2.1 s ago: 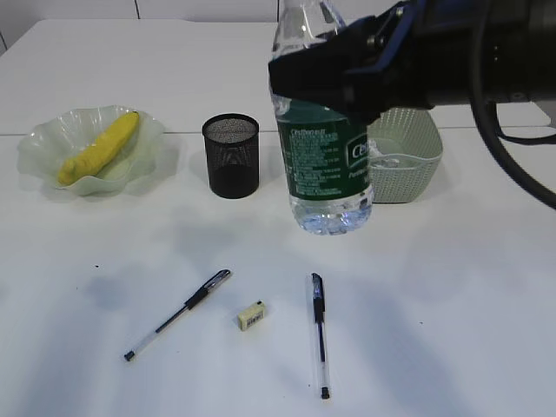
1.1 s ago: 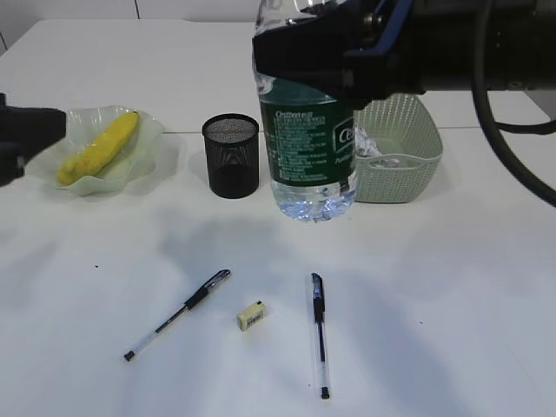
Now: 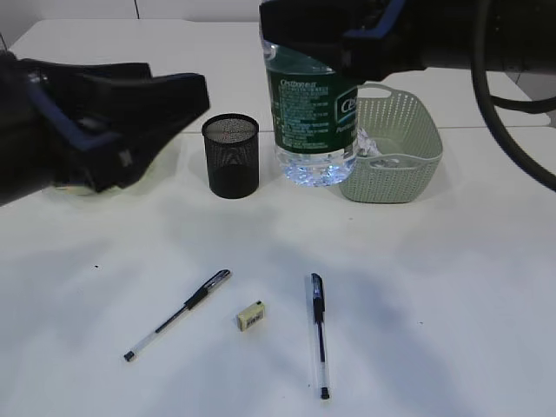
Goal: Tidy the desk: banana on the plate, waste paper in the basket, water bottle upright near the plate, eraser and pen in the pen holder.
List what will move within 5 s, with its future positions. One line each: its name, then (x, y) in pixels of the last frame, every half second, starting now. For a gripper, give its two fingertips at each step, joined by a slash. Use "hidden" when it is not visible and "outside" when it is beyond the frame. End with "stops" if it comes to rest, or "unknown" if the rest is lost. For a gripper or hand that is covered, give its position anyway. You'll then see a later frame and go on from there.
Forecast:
clear water bottle with green label: (308, 56) (311, 55) (297, 58) (275, 64) (263, 73) (253, 82) (238, 105) (225, 124) (223, 122) (215, 118) (201, 112)
robot's left gripper: (145, 83)/(188, 91) (212, 103)/(249, 134) (208, 83)/(255, 114) (210, 87)/(258, 116) (228, 105)/(277, 133) (237, 103)/(281, 133) (243, 106)/(286, 141) (246, 110)/(286, 142) (250, 113)/(281, 138) (250, 111)/(279, 134) (246, 126)/(275, 150)
robot's right gripper: (271, 14)/outside (276, 15)/outside (255, 14)/outside (236, 14)/outside (214, 12)/outside (204, 13)/outside (173, 51)/(198, 15) (167, 83)/(190, 47) (167, 81)/(190, 46) (162, 74)/(192, 32) (151, 53)/(193, 8)

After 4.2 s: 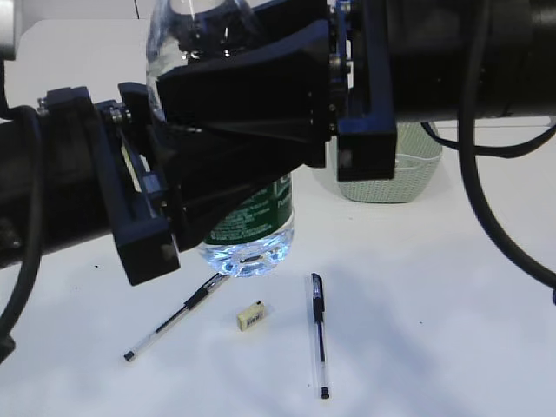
clear water bottle with green label: (222, 122) (208, 115) (194, 108) (180, 102) (118, 83) (76, 75) (72, 85) (67, 96) (72, 114) (99, 151) (116, 169)
robot's left gripper: (250, 114)/(280, 138) (249, 108)/(278, 133) (243, 121)/(273, 147) (208, 97)/(239, 117) (131, 69)/(162, 79) (87, 64)/(119, 71) (86, 81)/(119, 89) (56, 90)/(90, 94) (95, 98)/(125, 103) (110, 151)/(139, 159) (125, 165)/(152, 172)
robot's right gripper: (165, 79)/(191, 41) (159, 75)/(192, 28) (152, 49)/(194, 3) (170, 47)/(214, 5) (203, 50)/(250, 17) (288, 79)/(337, 63) (403, 167)/(449, 147) (458, 185)/(511, 165) stops

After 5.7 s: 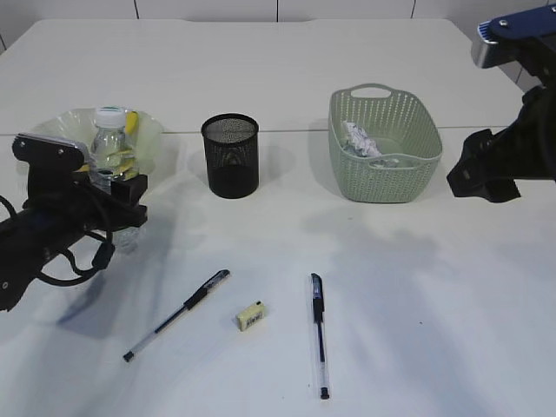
robot's left gripper: (117, 177)/(144, 183) (117, 177)/(145, 182) (116, 176)/(147, 183) (115, 176)/(148, 183) (109, 187)/(147, 195) (98, 162)/(139, 170) (58, 153)/(106, 165) outside/(50, 143) outside outside outside
robot's right gripper: (459, 185)/(512, 166) (459, 185)/(512, 166) (460, 185)/(513, 165) (462, 185)/(515, 164) (464, 184)/(517, 163) (465, 185)/(517, 162) (463, 185)/(516, 163) (441, 193)/(495, 179) (406, 188)/(457, 173) (319, 237)/(364, 214) (235, 267)/(280, 240)

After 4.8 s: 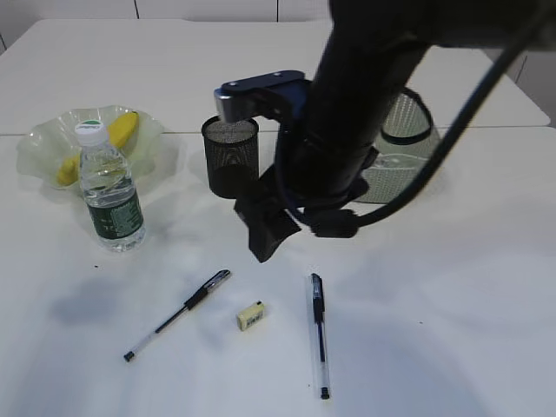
small yellow eraser: (251, 315) (251, 315) (251, 315) (251, 315) (250, 315) (249, 315) (250, 310) (262, 263) hidden hidden hidden
robot's right gripper: (264, 244)/(308, 221) (222, 310)/(267, 279) (222, 321)/(266, 291) (224, 334)/(267, 304) (228, 327)/(258, 306) (233, 323)/(253, 309) (236, 322)/(256, 308) (249, 270)/(268, 256) (273, 202)/(291, 190) (282, 124)/(301, 119) (252, 107)/(270, 102)

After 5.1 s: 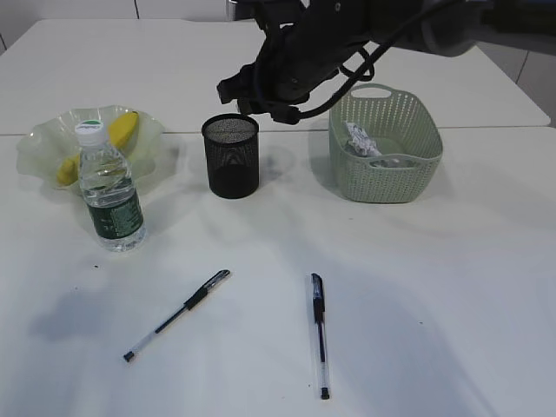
robot's right gripper: (248, 105)/(266, 101) (228, 111)/(246, 108) (225, 117)/(243, 114) (222, 108)/(239, 106) (219, 107)/(242, 103) (215, 108)/(239, 105) (251, 110)/(278, 109) (261, 134)/(290, 134) (320, 254)/(350, 248) (302, 283)/(335, 279) (297, 291)/(329, 287)

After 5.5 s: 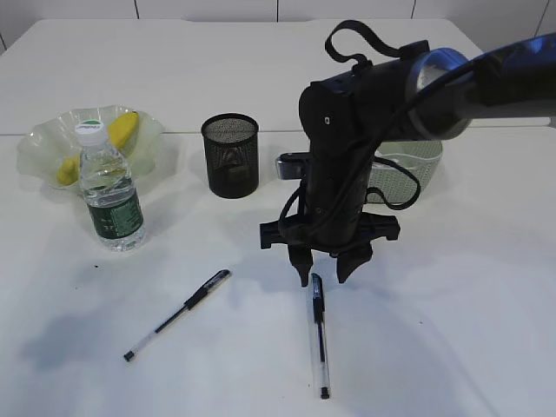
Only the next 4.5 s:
black gel pen with clear barrel: (321, 335) (321, 335) (322, 335) (322, 335) (307, 276) (267, 158) (242, 89) (236, 70) (230, 80) (234, 92)
robot's right gripper: (305, 279)/(336, 276) (294, 305)/(326, 304) (299, 306)/(323, 306) (309, 306)/(314, 306) (298, 249)/(303, 248) (259, 132)/(264, 131) (247, 63)/(252, 63) (237, 44)/(242, 44) (231, 59)/(235, 59) (233, 71)/(240, 70)

